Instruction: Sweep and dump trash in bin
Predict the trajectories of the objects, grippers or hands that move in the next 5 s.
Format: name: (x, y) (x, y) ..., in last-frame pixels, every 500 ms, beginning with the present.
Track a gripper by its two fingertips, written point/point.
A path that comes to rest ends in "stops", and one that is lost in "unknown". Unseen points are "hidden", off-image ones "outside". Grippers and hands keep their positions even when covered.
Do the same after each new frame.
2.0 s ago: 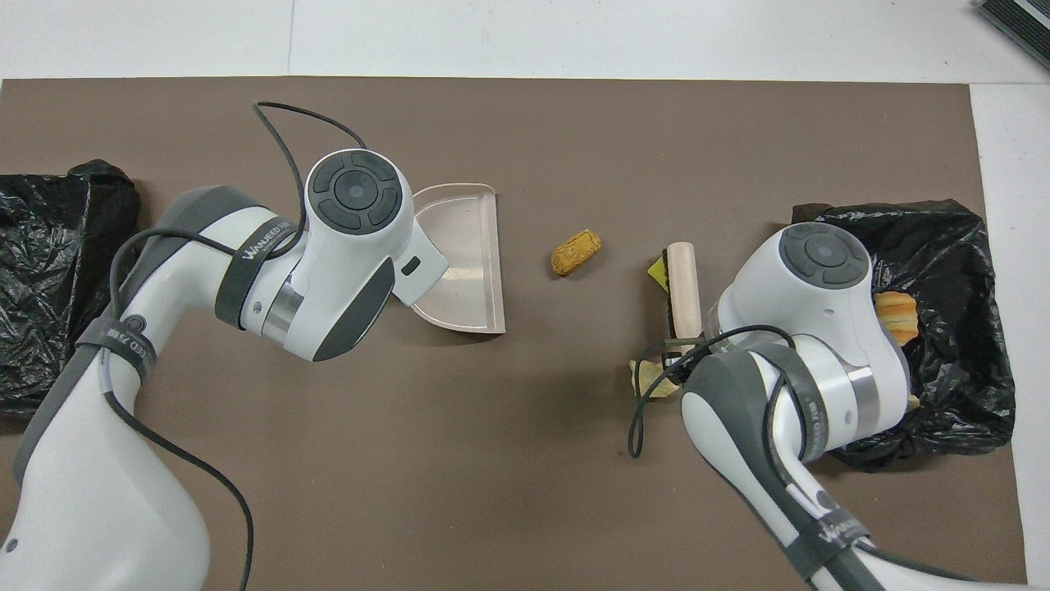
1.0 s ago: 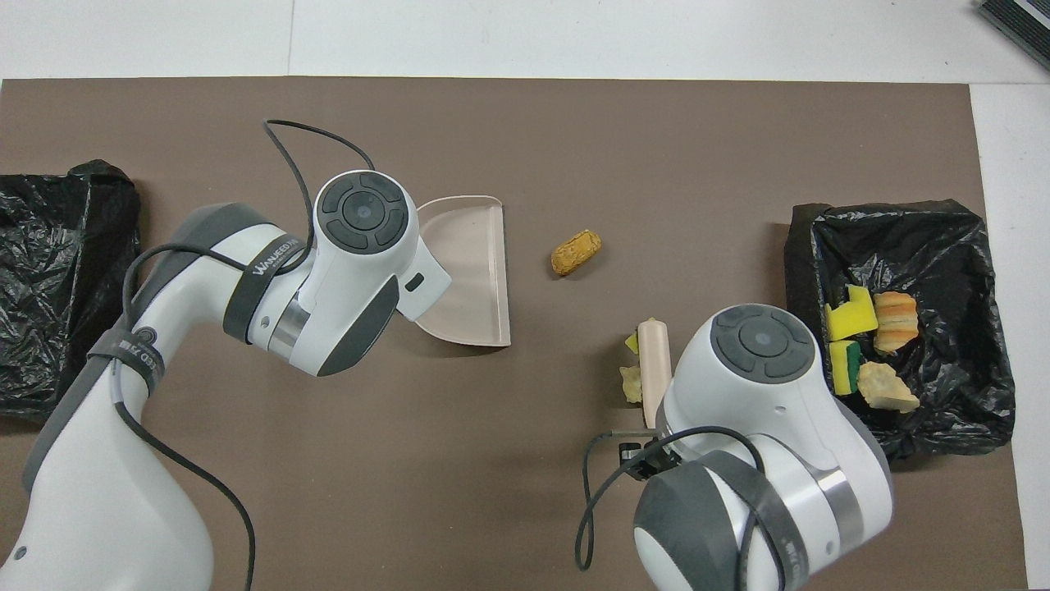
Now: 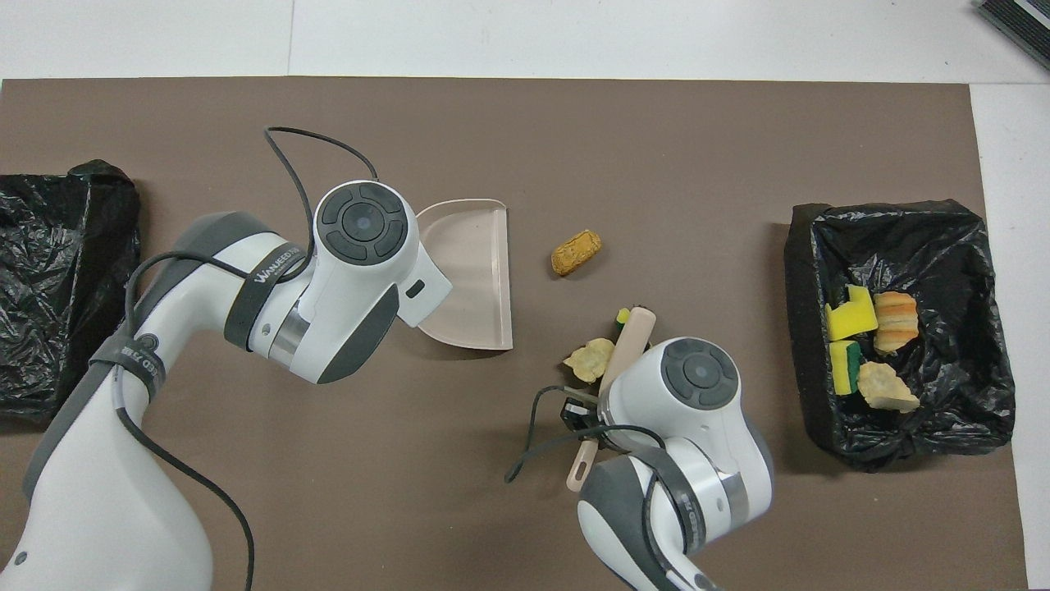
beige dustpan: (440, 277) (445, 281) (446, 281) (448, 281) (448, 281) (448, 281) (447, 281) (434, 285) (396, 298) (283, 324) (149, 319)
beige hand brush: (609, 397) (552, 342) (502, 351) (567, 316) (632, 298) (547, 321) (488, 338) (509, 343) (538, 362) hidden hidden
golden-brown nugget: (576, 251) (558, 232) (553, 228) (553, 228) (553, 228) (496, 237) (457, 244) (444, 249) (409, 261) (298, 283) (169, 276)
yellow-green sponge piece: (628, 323) (551, 259) (489, 258) (489, 275) (489, 276) (472, 280) (460, 283) (443, 287) (404, 299) (291, 326) (164, 325)
striped bread piece: (589, 358) (532, 316) (471, 322) (472, 320) (472, 320) (466, 318) (460, 318) (448, 325) (415, 340) (301, 371) (181, 371)
robot's left gripper: (383, 279)/(383, 258) (389, 281)/(390, 260) (391, 282)/(391, 261) (392, 282)/(393, 261) (392, 282)/(392, 261) (392, 282)/(392, 261) (391, 283)/(391, 262) (370, 290)/(369, 269) (309, 312)/(309, 290) (156, 339)/(159, 315) outside
robot's right gripper: (592, 430)/(577, 424) (551, 384)/(535, 380) (506, 395)/(489, 395) (572, 367)/(554, 367) (648, 341)/(632, 342) (566, 350)/(551, 352) (504, 383)/(488, 385) (570, 378)/(552, 378) (543, 436)/(525, 439) (478, 502)/(460, 505) (468, 513)/(450, 515)

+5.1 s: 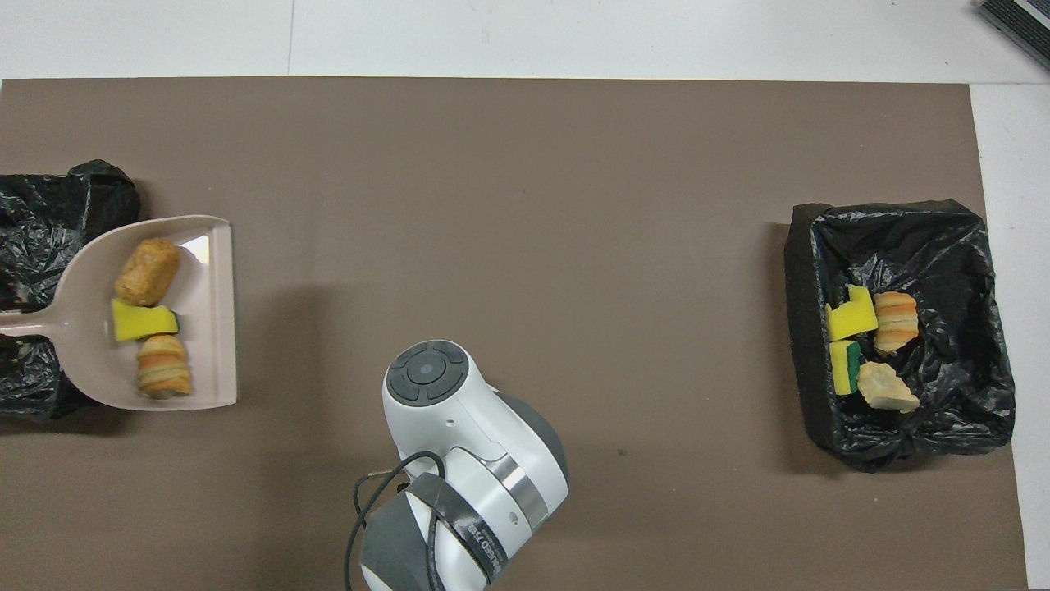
beige dustpan: (125, 314) (14, 276) hidden hidden hidden hidden (151, 227) (264, 238) (386, 241) (449, 227) (456, 231)
golden-brown nugget: (148, 271) hidden hidden (36, 281) (57, 287) (57, 287) (57, 287) hidden hidden (57, 287) (57, 287)
striped bread piece: (162, 366) (4, 340) hidden hidden (11, 353) (8, 358) (4, 365) (3, 366) hidden (3, 366) (3, 366)
robot's left gripper: outside outside outside outside outside outside (19, 237)/(14, 210) (263, 283)/(249, 264) (400, 296)/(381, 286) (430, 266)/(409, 263) (454, 267)/(433, 265)
robot's right gripper: (461, 506)/(443, 507) (451, 494)/(434, 493) (507, 447)/(443, 442) (630, 364)/(556, 362) (755, 299)/(681, 306) (924, 253)/(845, 260) (973, 251)/(887, 255) (1017, 253)/(925, 259) (1032, 283)/(939, 290) (1013, 284)/(924, 290) (1012, 284)/(923, 290)

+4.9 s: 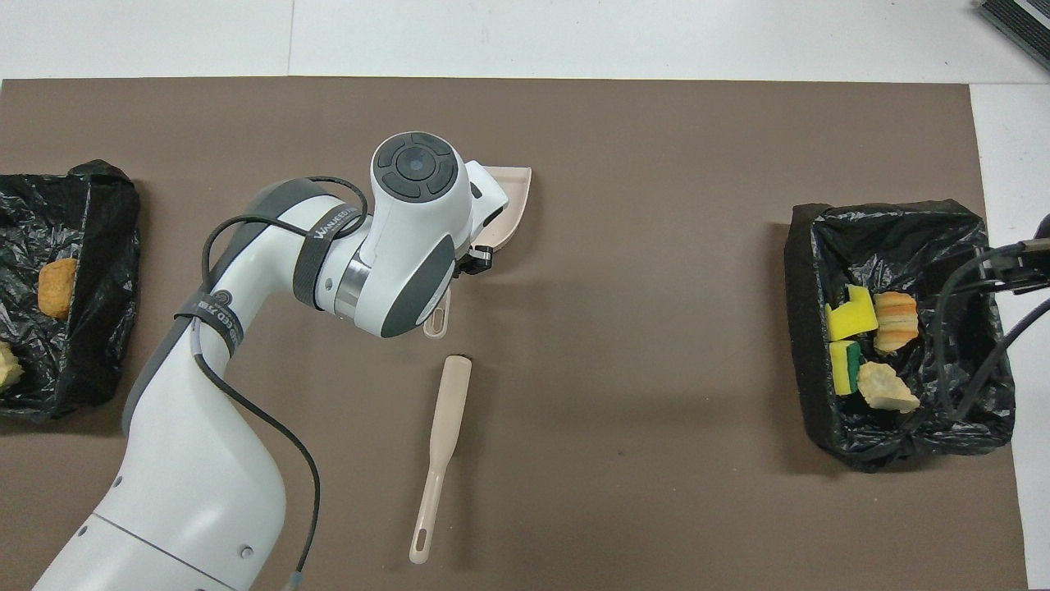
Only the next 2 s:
robot's left gripper: (454, 268)/(433, 266) (465, 260)/(420, 256) (400, 248)/(330, 246) (206, 277)/(122, 266) (104, 290)/(7, 282)

